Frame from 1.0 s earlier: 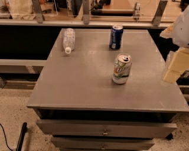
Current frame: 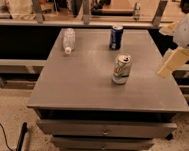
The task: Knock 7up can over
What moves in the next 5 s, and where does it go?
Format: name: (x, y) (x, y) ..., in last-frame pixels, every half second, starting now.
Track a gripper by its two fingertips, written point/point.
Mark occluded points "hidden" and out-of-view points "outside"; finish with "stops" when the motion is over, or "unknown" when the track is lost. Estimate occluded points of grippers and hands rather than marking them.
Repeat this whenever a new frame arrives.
7up can: (122, 69) (122, 69) (122, 69) (122, 69) (122, 69) (122, 69) (122, 69) (122, 69) (122, 69) (123, 67) (121, 65)
robot gripper: (158, 77)/(159, 31) (149, 72)/(156, 30) (139, 69)/(146, 33) (132, 74)/(138, 40) (130, 77)/(135, 43) (129, 79)/(134, 45) (128, 82)/(132, 49) (121, 81)/(126, 51) (115, 73)/(118, 55) (115, 71)/(119, 56) (113, 69)/(116, 53)

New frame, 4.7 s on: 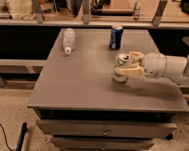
7up can: (123, 67) (120, 64) (116, 59) (102, 63) (98, 68) (102, 69) (108, 65) (109, 64) (111, 63) stops
robot gripper: (115, 70)/(119, 56) (112, 69)/(115, 52) (107, 66)/(109, 50) (95, 73)/(93, 55) (94, 79)/(92, 61) (99, 82)/(97, 64) (106, 78)/(102, 61) (110, 79)/(101, 53) (114, 79)/(100, 44) (116, 76)/(106, 40) (120, 74)/(113, 39)

